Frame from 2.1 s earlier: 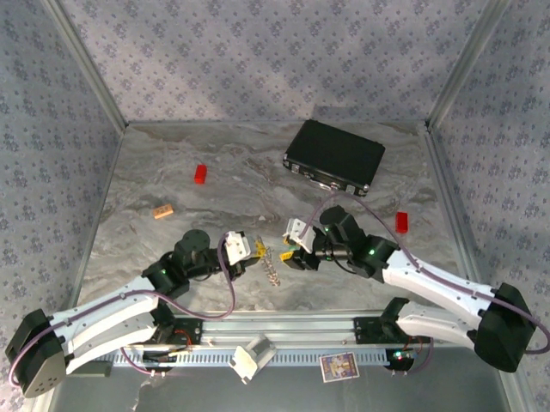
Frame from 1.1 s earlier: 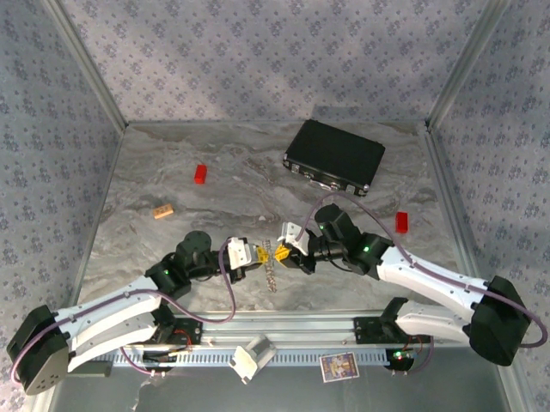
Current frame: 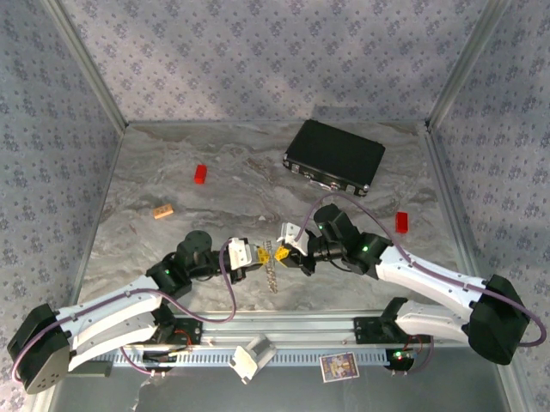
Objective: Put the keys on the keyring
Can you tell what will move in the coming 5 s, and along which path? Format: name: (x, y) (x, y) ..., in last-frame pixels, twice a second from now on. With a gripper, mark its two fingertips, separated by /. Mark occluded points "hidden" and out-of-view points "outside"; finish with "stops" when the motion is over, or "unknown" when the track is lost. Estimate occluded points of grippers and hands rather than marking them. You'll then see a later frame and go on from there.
robot's right gripper: (276, 257)/(276, 256) (275, 259)/(275, 257) (277, 259)/(278, 252) (275, 257)/(276, 252) (278, 257)/(278, 257) (280, 256)/(280, 256) (278, 259)/(278, 259) (279, 259)/(280, 250) (282, 257)/(283, 247) (280, 258)/(282, 251) (281, 256)/(281, 256)

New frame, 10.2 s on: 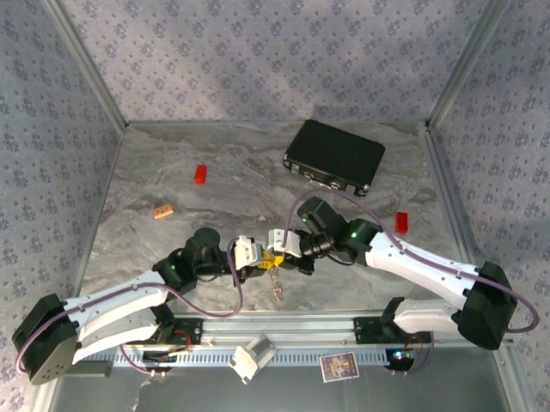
robot's right gripper: (275, 262)/(275, 262) (280, 262)/(281, 252) (280, 262)/(280, 259) (280, 262)/(280, 262) (279, 265)/(280, 258) (276, 262)/(276, 259) (277, 263)/(277, 263) (279, 264)/(279, 264) (276, 264)/(276, 264) (279, 267)/(280, 258) (274, 262)/(275, 258)

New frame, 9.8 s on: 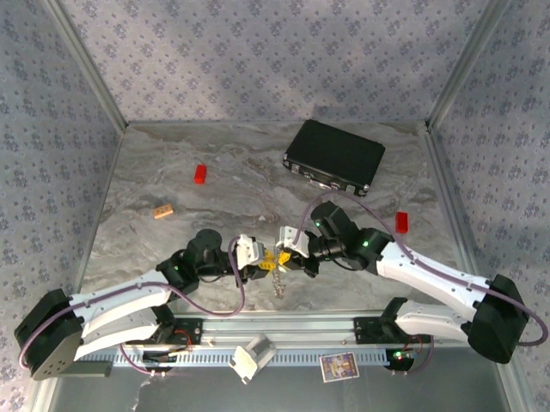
large metal keyring: (278, 272) (276, 272) (277, 272) (276, 272) (276, 273) (274, 271) (274, 270) (276, 271) (274, 271) (265, 264) (252, 251)
key with green tag: (281, 268) (280, 269) (279, 268) (279, 267) (279, 267) (279, 265) (280, 263) (280, 260) (282, 258) (272, 248) (253, 232)
robot's left gripper: (274, 259)/(275, 265) (275, 262)/(275, 262) (275, 261)/(275, 261) (275, 261)/(275, 261) (276, 262)/(276, 262) (275, 259)/(275, 260) (274, 260)/(274, 260) (273, 260)/(273, 260) (272, 261)/(272, 261) (267, 247)/(271, 259) (210, 209)/(232, 219)
robot's right gripper: (280, 261)/(280, 261) (279, 263)/(279, 259) (287, 269)/(289, 258) (282, 270)/(285, 257) (278, 271)/(281, 255) (279, 269)/(280, 262) (281, 266)/(281, 266) (280, 263)/(280, 263) (284, 260)/(284, 260) (285, 253)/(285, 253) (263, 238)/(263, 238)

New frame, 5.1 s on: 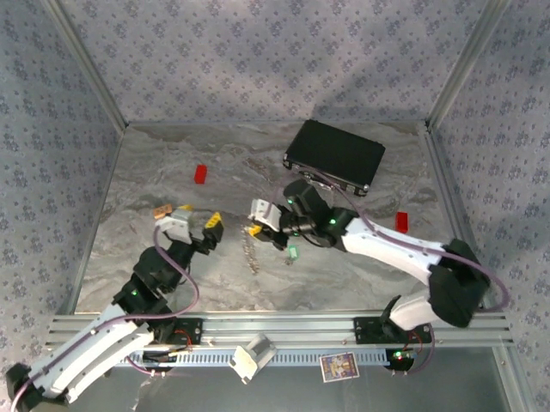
large metal keyring: (249, 249) (250, 241) (251, 233) (251, 228) (252, 228) hidden hidden hidden hidden hidden hidden
key with green tag: (249, 228) (260, 224) (272, 220) (281, 218) (283, 218) (283, 218) hidden hidden hidden hidden hidden
robot's left gripper: (193, 207)/(218, 214) (166, 219)/(192, 215) (172, 225)/(197, 220) (180, 228)/(205, 224) (231, 227)/(251, 234) (251, 241)/(266, 249) (256, 246)/(266, 251) (256, 247)/(264, 251) (258, 244)/(261, 246) stops
robot's right gripper: (251, 232)/(251, 232) (250, 224)/(250, 224) (281, 221)/(281, 220) (297, 219)/(298, 209) (293, 227)/(298, 218) (334, 206)/(343, 203) (342, 210)/(352, 210) (342, 211)/(351, 211) (340, 213)/(348, 213) stops

